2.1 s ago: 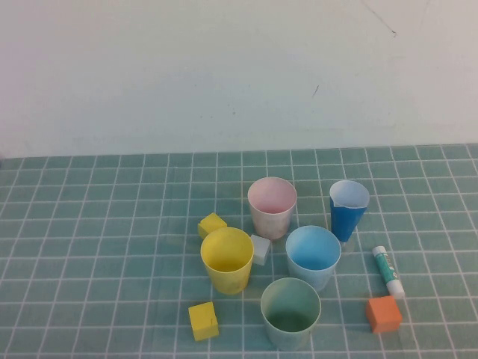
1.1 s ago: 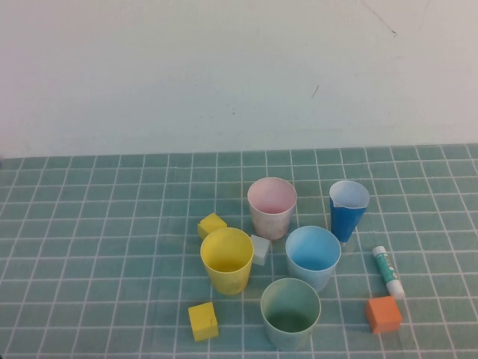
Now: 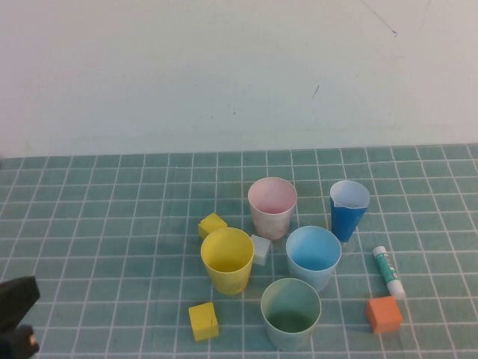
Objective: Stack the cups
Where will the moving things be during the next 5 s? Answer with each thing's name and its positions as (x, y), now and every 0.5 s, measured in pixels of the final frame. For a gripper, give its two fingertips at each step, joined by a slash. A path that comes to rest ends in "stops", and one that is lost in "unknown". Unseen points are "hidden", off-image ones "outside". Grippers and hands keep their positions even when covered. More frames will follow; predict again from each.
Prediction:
yellow cup: (227, 260) (227, 260) (227, 260) (230, 261) (236, 261) (238, 262) (238, 262) (241, 248) (284, 231) (292, 254) (290, 285)
robot's left gripper: (34, 294)/(34, 294) (112, 231)/(112, 231) (183, 217)/(207, 227) (202, 256)/(226, 264) (223, 199)/(224, 199) (221, 197)/(222, 198) (209, 246)/(235, 257) (225, 251)/(226, 251) (250, 199)/(250, 200) (282, 241)/(283, 242) (271, 271)/(271, 271)

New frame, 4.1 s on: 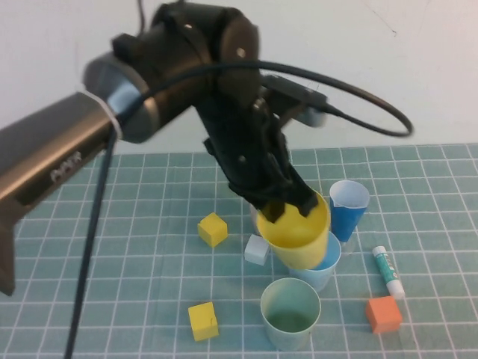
yellow cup: (294, 228) (292, 260) (290, 292) (291, 299) (291, 306) stops
pink cup: (272, 208) (272, 208) (272, 208) (272, 208) (272, 208) (272, 208) (272, 208) (272, 208) (274, 189) (277, 159) (298, 183)
robot's left gripper: (269, 212)/(270, 213) (282, 246)/(282, 246) (270, 272)/(270, 273) (267, 267)/(276, 274) (281, 201)/(282, 202) (208, 193)/(208, 194) (114, 285)/(114, 285) (24, 330)/(24, 330) (9, 354)/(10, 354) stops
robot's right gripper: outside outside outside outside outside outside (380, 183)/(380, 183) (297, 212)/(298, 180) (277, 235)/(279, 205) (272, 194)/(272, 193) (318, 180)/(318, 178)

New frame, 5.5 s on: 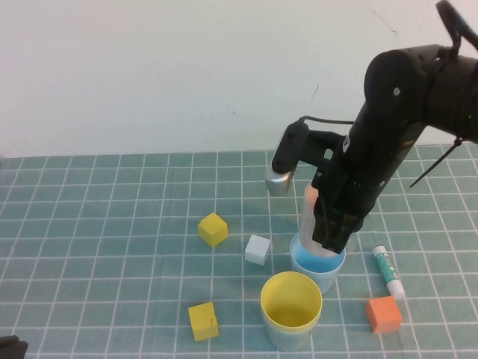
pink cup: (323, 221) (320, 232) (317, 253) (317, 253) (317, 255) (326, 254) (356, 223) (313, 260) (305, 282) (296, 293) (296, 293)
light blue cup: (317, 260) (317, 260) (317, 260) (317, 260) (317, 262) (324, 259) (350, 232) (306, 270) (301, 292) (295, 303) (295, 303)
robot's left gripper: (10, 350)/(11, 351) (11, 350)/(11, 350) (11, 350)/(11, 350) (11, 350)/(11, 350) (2, 342)/(2, 342) (1, 341)/(1, 341) (1, 341)/(1, 341) outside outside outside outside
robot's right gripper: (321, 238)/(321, 236) (315, 246)/(317, 239) (333, 237)/(341, 222) (322, 251)/(340, 235) (327, 254)/(346, 239) (331, 266)/(332, 264) (376, 195)/(378, 193) (314, 253)/(316, 251) (320, 264)/(325, 255) (339, 205)/(340, 202) (404, 276)/(404, 276)

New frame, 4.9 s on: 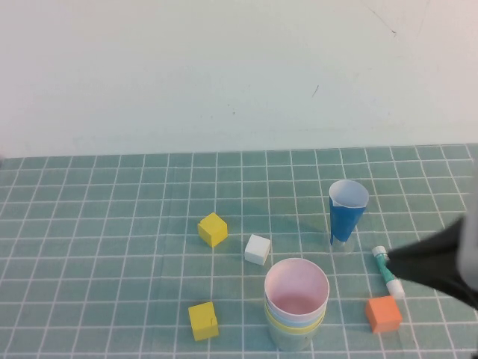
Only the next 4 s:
robot's right gripper: (390, 261)/(390, 261) (449, 272)/(449, 272) (473, 273)/(473, 273) outside outside outside outside stops

